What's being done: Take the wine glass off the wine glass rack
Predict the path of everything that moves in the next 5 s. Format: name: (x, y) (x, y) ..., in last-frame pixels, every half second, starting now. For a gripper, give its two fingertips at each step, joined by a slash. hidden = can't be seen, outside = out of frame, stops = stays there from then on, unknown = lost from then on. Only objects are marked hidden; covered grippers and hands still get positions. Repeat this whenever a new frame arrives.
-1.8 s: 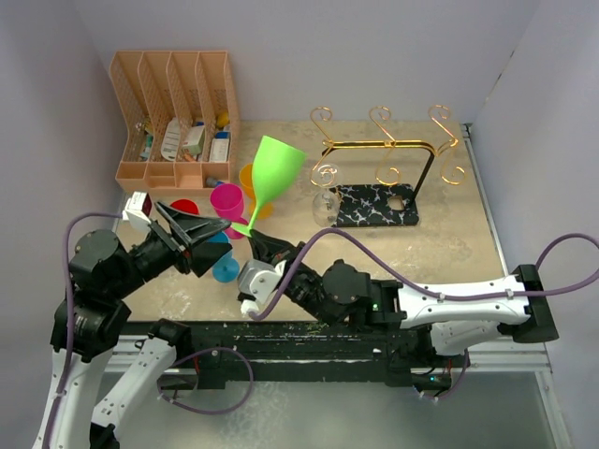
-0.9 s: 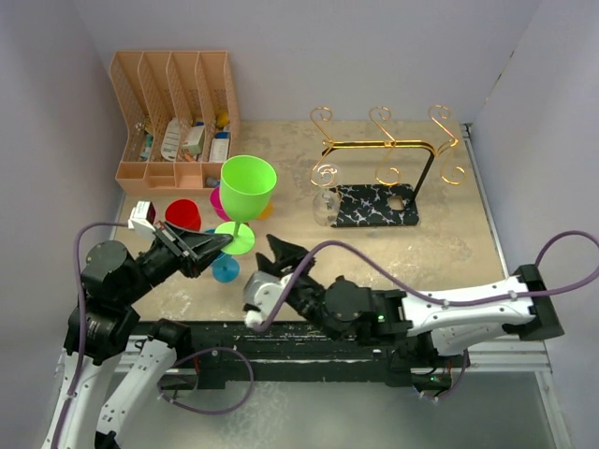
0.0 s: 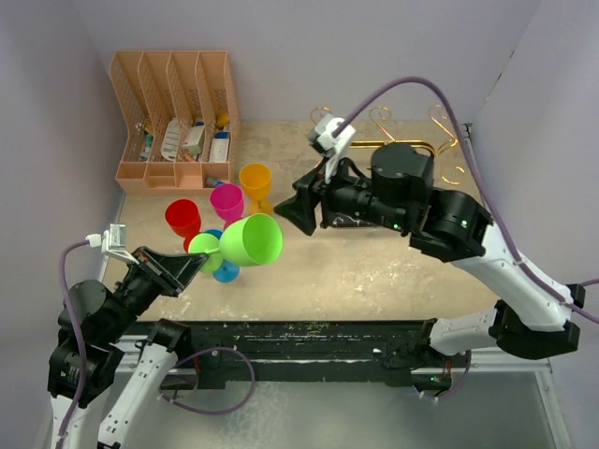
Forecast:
green plastic goblet: (241, 243) (240, 242) (250, 232) (256, 231) (253, 238) (239, 245) stops
robot's left gripper: (205, 253)/(205, 253) (202, 252)/(202, 252) (182, 249)/(201, 241) (166, 246)/(189, 237) (163, 245)/(187, 236) (164, 246)/(188, 236) (165, 247)/(188, 237) (165, 248)/(187, 239) (165, 247)/(188, 237) (192, 229)/(215, 221) (200, 223)/(222, 215)
robot's right gripper: (276, 205)/(292, 185) (262, 229)/(271, 213) (273, 211)/(273, 211) (273, 227)/(273, 227) (270, 225)/(270, 225) (253, 230)/(253, 230) (247, 231)/(248, 229) (243, 226)/(248, 220) (294, 155)/(308, 150) (349, 160)/(360, 163) (341, 166)/(350, 168)

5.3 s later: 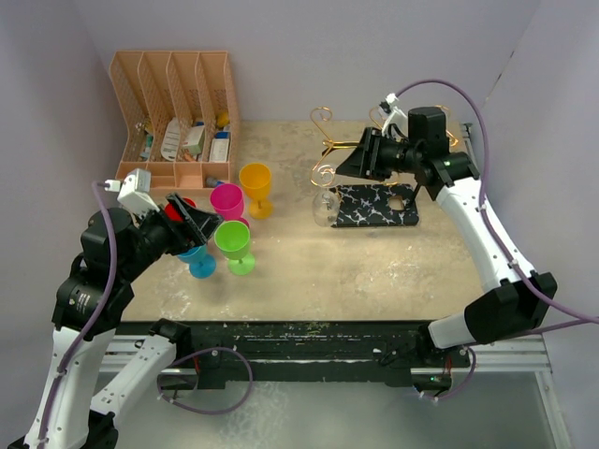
clear wine glass: (326, 198) (330, 190) (331, 184) (326, 180) (322, 178) (319, 177) (315, 175) (323, 166) (342, 159) (348, 153) (316, 155)
robot's right gripper: (338, 170)/(347, 172) (334, 174)/(334, 174) (332, 170)/(332, 170) (327, 166)/(327, 166) (324, 163)/(324, 163) (323, 168)/(323, 168) (319, 160)/(319, 160) (327, 151)/(327, 151) (351, 144)/(351, 144) (354, 142)/(354, 142) (314, 161)/(314, 161)

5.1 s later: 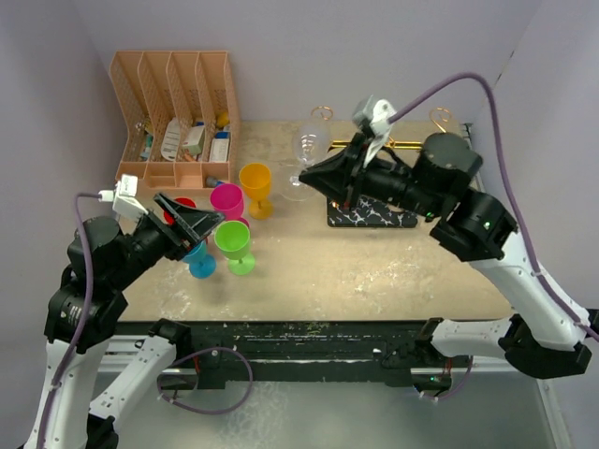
clear wine glass: (307, 155) (289, 170) (286, 161) (273, 173) (265, 175) (265, 189) (264, 225) (262, 239) (260, 240) (264, 233) (280, 215)
robot's left gripper: (210, 227)/(223, 214) (228, 229)/(226, 208) (241, 229)/(236, 206) (245, 230)/(240, 208) (246, 222)/(246, 221) (244, 224)/(244, 224) (225, 239)/(225, 239) (215, 243)/(215, 243) (214, 243)/(214, 243) (210, 242)/(213, 240) (175, 235)/(191, 227)
robot's right gripper: (301, 171)/(301, 171) (268, 218)/(268, 218) (258, 216)/(258, 216) (250, 231)/(250, 231) (251, 235)/(251, 235) (285, 245)/(296, 227) (324, 195)/(341, 180) (287, 216)/(302, 190) (282, 232)/(290, 216) (282, 218)/(283, 218) (301, 202)/(302, 202)

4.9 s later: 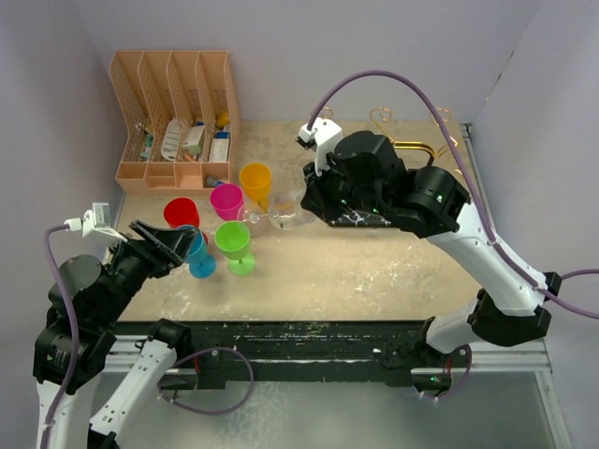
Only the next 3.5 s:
clear wine glass: (281, 212) (271, 230) (274, 235) (270, 246) stops
robot's left gripper: (181, 235)/(196, 228) (158, 233)/(178, 225) (158, 234)/(179, 226) (158, 240)/(179, 232) (154, 245)/(180, 235) (148, 246)/(175, 236) (134, 240)/(167, 232) (127, 248)/(162, 241)
robot's right gripper: (304, 201)/(304, 201) (290, 219)/(290, 218) (289, 223)/(290, 222) (281, 232)/(281, 232) (264, 226)/(278, 213) (277, 190)/(297, 177) (318, 204)/(353, 186) (316, 222)/(348, 207)

